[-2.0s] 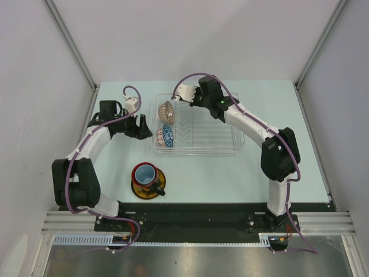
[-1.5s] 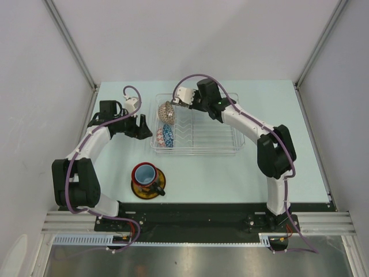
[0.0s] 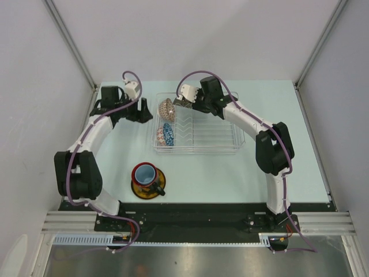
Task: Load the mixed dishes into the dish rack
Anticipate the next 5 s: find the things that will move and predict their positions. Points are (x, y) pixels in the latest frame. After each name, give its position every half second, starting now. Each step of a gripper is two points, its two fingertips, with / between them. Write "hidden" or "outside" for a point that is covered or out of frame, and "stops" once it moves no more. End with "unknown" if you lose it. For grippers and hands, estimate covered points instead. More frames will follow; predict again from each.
robot's left gripper: (141, 113)/(153, 117) (158, 98)/(170, 102) (156, 103)/(168, 108) (154, 111)/(167, 115) (153, 116)/(165, 120) (153, 100)/(167, 104) (155, 104)/(169, 109) (155, 106)/(168, 112) (153, 112)/(167, 118) (153, 113)/(166, 118) (155, 99)/(169, 104)

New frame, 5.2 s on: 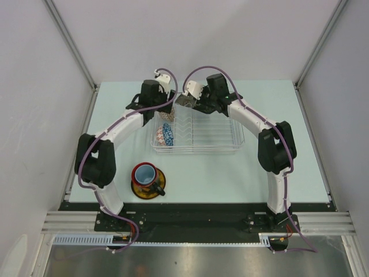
dark floral square plate: (197, 104) (198, 104) (199, 103) (199, 102) (197, 99) (194, 98) (191, 99) (187, 99) (182, 100) (174, 101) (174, 102)
brown patterned bowl: (167, 110) (167, 110) (167, 110) (167, 110) hidden hidden hidden hidden (161, 114) stops
robot's left gripper: (156, 100)/(171, 105) (158, 106)/(167, 109) (161, 104)/(166, 106) (161, 106)/(166, 108) (157, 114)/(162, 116) (156, 116)/(162, 118) (156, 116)/(162, 118) (151, 116)/(165, 121) (139, 106)/(157, 111) (121, 99)/(141, 101) (122, 101)/(142, 103)
robot's right gripper: (206, 98)/(206, 96) (208, 98)/(209, 96) (209, 98)/(210, 96) (209, 98)/(210, 95) (207, 94)/(208, 92) (201, 94)/(202, 92) (194, 96)/(195, 94) (191, 97)/(192, 95) (184, 97)/(185, 95) (181, 99)/(181, 97) (180, 104)/(180, 95)

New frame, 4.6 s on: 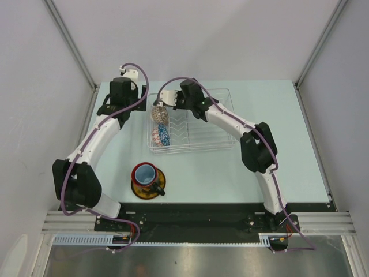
robot's left gripper: (121, 99)/(141, 101) (122, 101)/(142, 103) (123, 103)/(143, 105) (123, 104)/(143, 105) (124, 115)/(144, 118) (123, 120)/(143, 123) (122, 120)/(141, 123) (121, 121)/(141, 124) (121, 121)/(140, 124) stops
robot's right gripper: (181, 100)/(181, 97) (179, 104)/(180, 95) (176, 108)/(179, 90) (176, 94)/(186, 77) (246, 95)/(265, 93) (236, 111)/(243, 111) (238, 120)/(245, 120) (233, 117)/(240, 117) (233, 125)/(235, 125) (232, 132)/(232, 132) (231, 136)/(241, 136)

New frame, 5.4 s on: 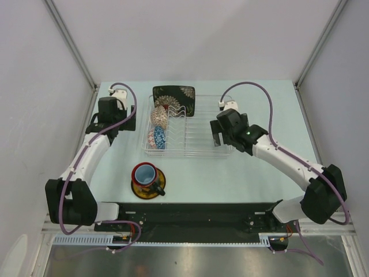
light blue cup: (145, 175) (145, 175) (145, 175) (145, 175) (145, 175) (145, 175) (143, 175) (142, 175) (144, 176) (144, 170) (183, 124)
robot's left gripper: (112, 120)/(132, 122) (106, 122)/(127, 123) (104, 126)/(124, 126) (105, 127)/(125, 127) (105, 128)/(125, 128) (105, 128)/(125, 128) (105, 129)/(125, 128) (104, 129)/(124, 128) (104, 129)/(124, 128) (102, 121)/(123, 121) (111, 102)/(130, 102)
robot's right gripper: (219, 138)/(240, 133) (150, 133)/(166, 122) (149, 175)/(156, 167) (153, 178)/(160, 171) (149, 178)/(155, 172) (149, 176)/(155, 171) (146, 174)/(151, 169) (148, 174)/(152, 169) (149, 170)/(149, 170) (150, 166)/(150, 166) (184, 109)/(184, 109)

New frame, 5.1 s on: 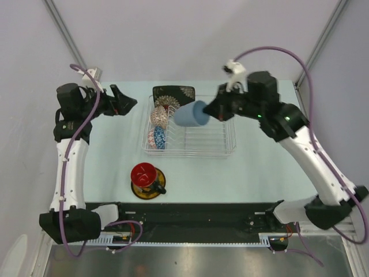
light blue cup: (191, 114) (184, 114) (176, 106) (169, 106) (180, 103) (196, 98) (206, 106) (210, 119) stops
robot's left gripper: (120, 100)/(136, 100) (164, 110)/(168, 110) (171, 112)/(168, 111) (171, 113)/(168, 111) (171, 112)/(169, 110) (174, 87)/(183, 90) (201, 112)/(210, 121) (200, 119)/(207, 130) (201, 118)/(208, 129) (202, 116)/(210, 130) (206, 107)/(215, 122)
robot's right gripper: (203, 110)/(203, 110) (197, 114)/(197, 114) (188, 105)/(188, 105) (177, 106)/(177, 106) (177, 106)/(178, 107) (243, 92)/(253, 101) (257, 116)/(274, 122) (257, 126)/(274, 132) (253, 132)/(269, 138) (243, 138)/(259, 143) (238, 141)/(255, 145)

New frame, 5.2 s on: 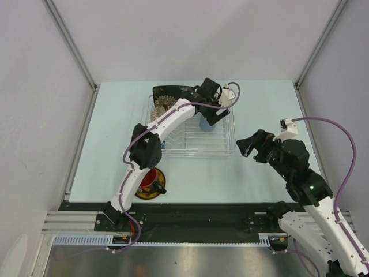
black and red skull mug: (146, 178) (146, 178) (146, 178) (146, 179) (146, 179) (147, 181) (154, 161) (179, 111) (199, 79) (188, 76) (180, 78)
robot's left gripper: (207, 107)/(216, 121) (183, 81)/(197, 95) (113, 116)/(132, 124) (113, 124)/(131, 130) (113, 122)/(131, 127) (112, 120)/(130, 125) (113, 106)/(131, 111) (125, 84)/(136, 88) (169, 97)/(169, 101) (179, 103)/(180, 105) (183, 99)/(186, 100)
robot's right gripper: (237, 141)/(254, 145) (208, 157)/(229, 152) (161, 161)/(176, 147) (146, 167)/(155, 157) (149, 175)/(156, 166) (153, 174)/(153, 174) (157, 169)/(158, 168) (222, 85)/(223, 86) (203, 83)/(203, 83) (186, 79)/(186, 80) (179, 80)/(178, 81)

